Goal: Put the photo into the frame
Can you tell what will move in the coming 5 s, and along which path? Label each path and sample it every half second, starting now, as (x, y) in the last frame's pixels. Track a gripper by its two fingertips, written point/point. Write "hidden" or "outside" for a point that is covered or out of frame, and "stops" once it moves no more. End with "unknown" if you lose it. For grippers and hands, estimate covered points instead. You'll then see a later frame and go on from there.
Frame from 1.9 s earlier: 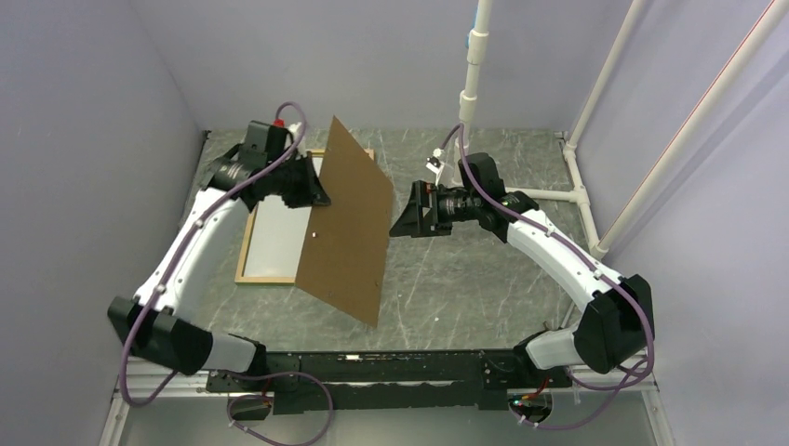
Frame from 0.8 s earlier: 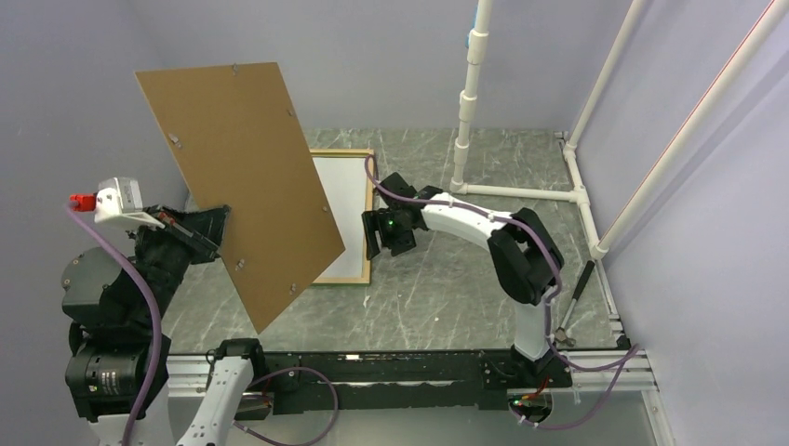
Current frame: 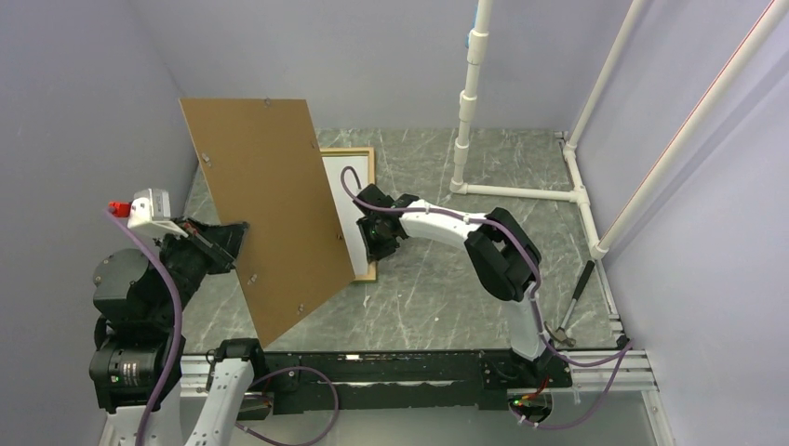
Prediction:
brown backing board: (271, 209) (279, 218) (281, 219) (296, 225) (322, 235) (343, 246) (346, 250) (349, 251) (353, 246) (355, 250) (354, 255)
wooden picture frame with white sheet: (314, 212) (336, 218) (364, 246) (375, 261) stops
robot's left gripper: (245, 220)/(245, 220) (251, 226)/(251, 226) (254, 226)/(254, 226) (261, 227)/(261, 227) (284, 231)/(284, 231) (300, 239)/(300, 239) (304, 241)/(304, 241) (307, 242)/(307, 242) (311, 242)/(311, 242) (310, 240)/(310, 240) (310, 247)/(310, 247)
robot's right gripper: (371, 260)/(377, 258) (404, 259)/(409, 258) (437, 288)/(442, 287) (436, 297)/(462, 291) (438, 258)/(469, 261) (436, 276)/(462, 288) (425, 293)/(449, 305) (423, 288)/(447, 300) (418, 233)/(442, 240) (422, 227)/(447, 235) (433, 251)/(460, 262)

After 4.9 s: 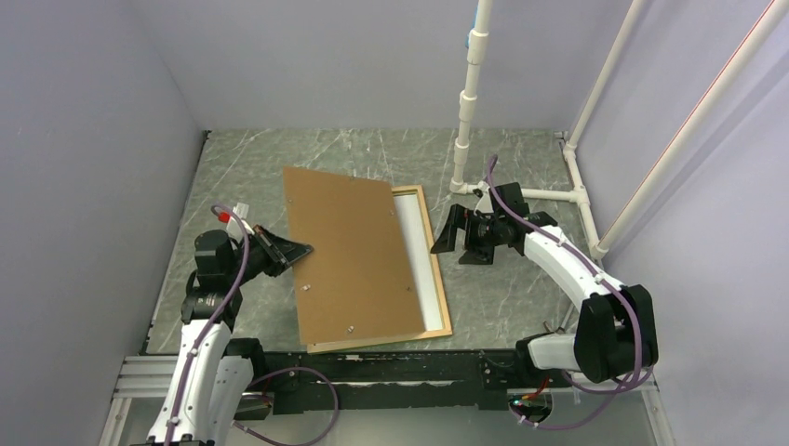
brown backing board: (354, 255) (357, 259) (366, 257) (375, 256) (376, 257) (375, 257) (374, 262) stops
robot's left gripper: (310, 247)/(310, 247) (314, 251)/(314, 251) (322, 249)/(322, 249) (336, 244)/(336, 244) (343, 241)/(343, 241) (340, 241)/(342, 240) (322, 264)/(343, 253) (314, 264)/(345, 255) (306, 257)/(341, 257) (301, 267)/(336, 261) (299, 281)/(331, 270)
robot's right gripper: (433, 249)/(459, 260) (434, 257)/(461, 268) (430, 262)/(455, 274) (423, 263)/(447, 276) (421, 264)/(445, 276) (419, 265)/(443, 277) (418, 268)/(441, 280) (417, 268)/(441, 280) (417, 269)/(440, 281) (420, 272)/(444, 283) (421, 293)/(450, 294)

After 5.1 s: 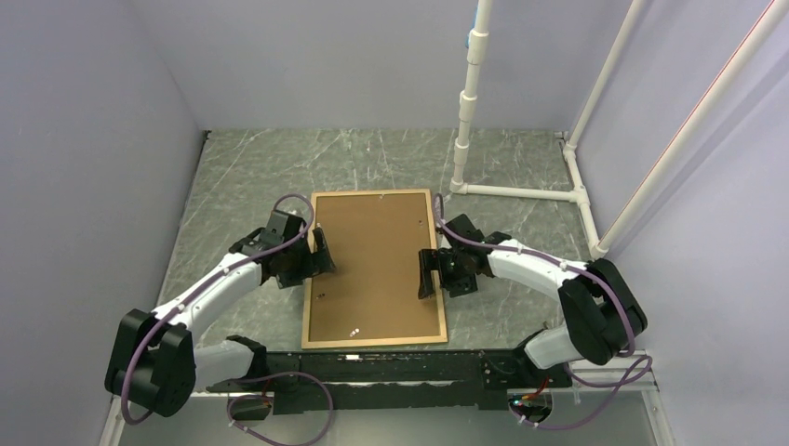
robot's left gripper: (304, 281)/(335, 269) (310, 280)/(339, 268) (310, 279)/(340, 267) (310, 280)/(340, 268) (311, 280)/(340, 268) (306, 280)/(336, 268) (289, 285)/(321, 274) (293, 292)/(325, 284) (296, 293)/(325, 289) (300, 296)/(324, 295) (305, 296)/(320, 295)

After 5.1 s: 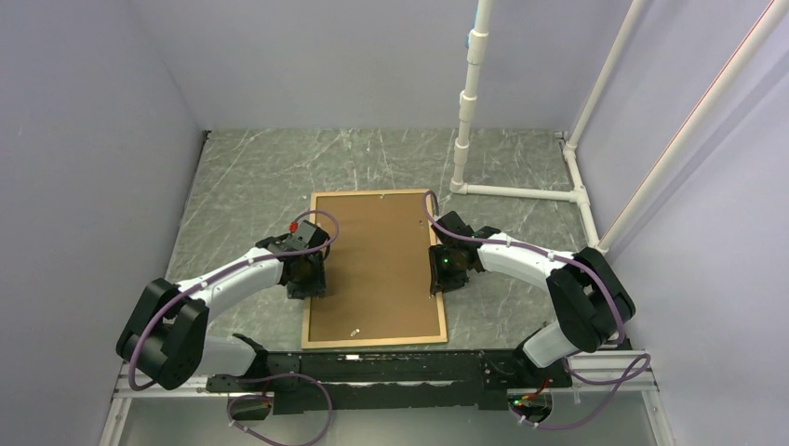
robot's left gripper: (305, 296)/(320, 294) (304, 293)/(313, 291) (304, 295)/(305, 295) (292, 284)/(313, 276) (290, 282)/(318, 271) (290, 284)/(319, 274) (291, 284)/(320, 274) (291, 285)/(320, 275) (291, 285)/(320, 275) (289, 290)/(315, 279) (296, 288)/(307, 283)
robot's right gripper: (433, 291)/(440, 290) (433, 291)/(440, 290) (431, 290)/(438, 289) (429, 285)/(441, 284) (415, 246)/(447, 244) (412, 229)/(442, 227) (413, 211)/(439, 213) (410, 210)/(437, 211) (407, 214)/(436, 215) (376, 192)/(407, 189) (373, 200)/(404, 196)

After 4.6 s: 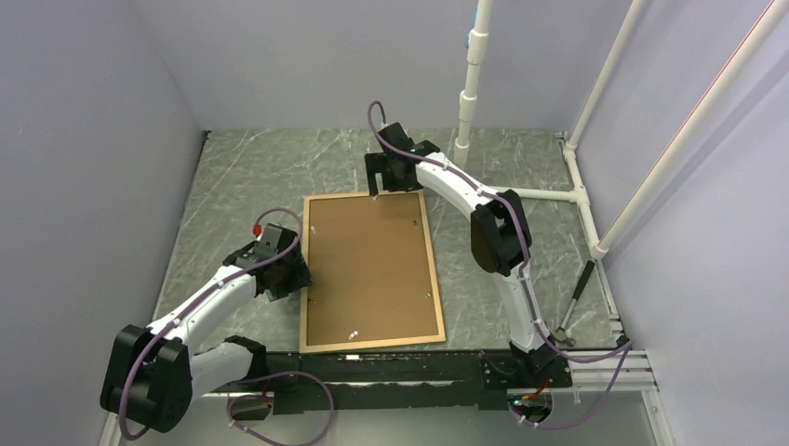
robot's left gripper: (288, 292)/(309, 283) (301, 284)/(307, 281) stops
robot's right gripper: (375, 193)/(406, 190) (373, 199)/(403, 195) (374, 196)/(401, 192) (378, 196)/(390, 193) (389, 199)/(406, 195) (416, 206)/(447, 203) (415, 221)/(444, 219) (413, 223)/(443, 221) (414, 229)/(439, 228) (411, 219)/(428, 219) (411, 223)/(435, 222)

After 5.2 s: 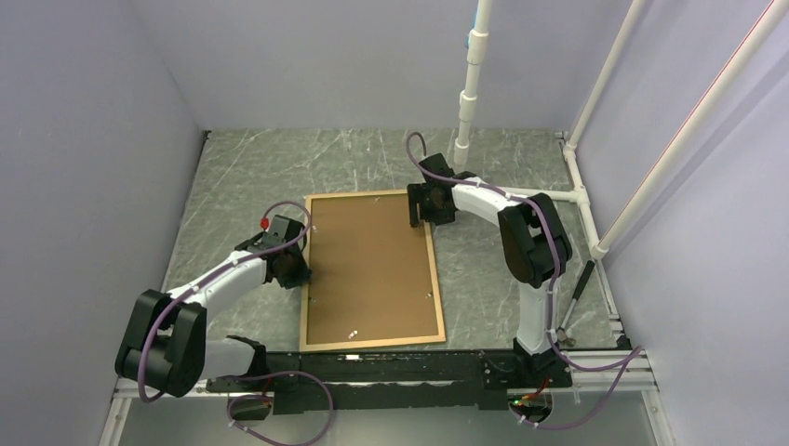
robot's left gripper: (304, 283)/(309, 281) (305, 282)/(310, 280) (305, 281)/(310, 279) (305, 281)/(310, 279) (305, 281)/(310, 279) (305, 281)/(311, 279) (306, 280)/(312, 278) (306, 280)/(312, 278) (299, 283)/(322, 273) (305, 243)/(331, 231) (308, 235)/(328, 227)
robot's right gripper: (413, 225)/(435, 224) (424, 222)/(431, 222) (426, 221)/(431, 221) (424, 224)/(437, 226) (429, 226)/(430, 226) (418, 226)/(445, 231) (422, 220)/(432, 222) (429, 222)/(430, 222) (423, 227)/(445, 231) (425, 249)/(450, 252) (425, 251)/(442, 254)

